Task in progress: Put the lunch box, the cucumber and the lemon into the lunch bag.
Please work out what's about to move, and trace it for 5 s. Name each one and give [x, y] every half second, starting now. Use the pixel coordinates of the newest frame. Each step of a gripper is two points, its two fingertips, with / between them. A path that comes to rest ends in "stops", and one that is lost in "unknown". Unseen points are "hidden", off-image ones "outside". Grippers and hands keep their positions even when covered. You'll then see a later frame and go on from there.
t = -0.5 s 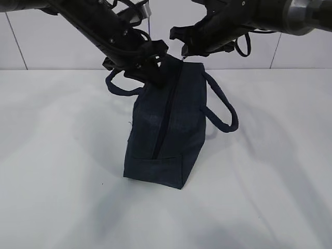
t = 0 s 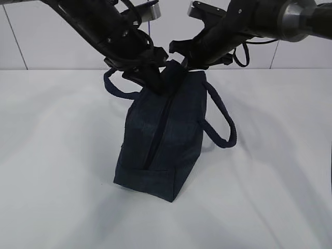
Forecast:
dark blue fabric lunch bag: [163, 130] [161, 132] [159, 134] [157, 136] [157, 136] [158, 136] [158, 136] [158, 136] [156, 136] [152, 137] [148, 137]
robot's left gripper: [163, 94]/[163, 94] [162, 95]/[162, 95] [159, 97]/[160, 97] [160, 83]/[172, 84] [171, 89]/[171, 89] [170, 86]/[171, 86] [170, 87]/[170, 87] [170, 87]/[171, 87] [171, 87]/[171, 87] [158, 89]/[158, 89] [138, 89]/[149, 90]
robot's right gripper: [190, 68]/[190, 68] [191, 80]/[192, 80] [191, 82]/[191, 82] [191, 75]/[191, 75] [191, 75]/[192, 75] [191, 85]/[191, 85] [188, 87]/[189, 87] [189, 87]/[190, 87] [183, 83]/[193, 83] [199, 58]/[218, 57] [222, 22]/[242, 20]

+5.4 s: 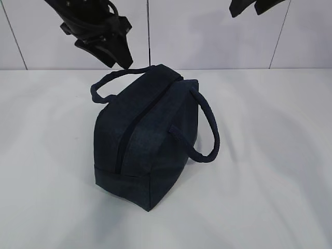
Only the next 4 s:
robot's left gripper: [118, 66]/[130, 67] [56, 31]/[72, 35] outside outside stops
robot's right gripper: [237, 13]/[259, 12] [284, 19]/[310, 17] outside outside stops

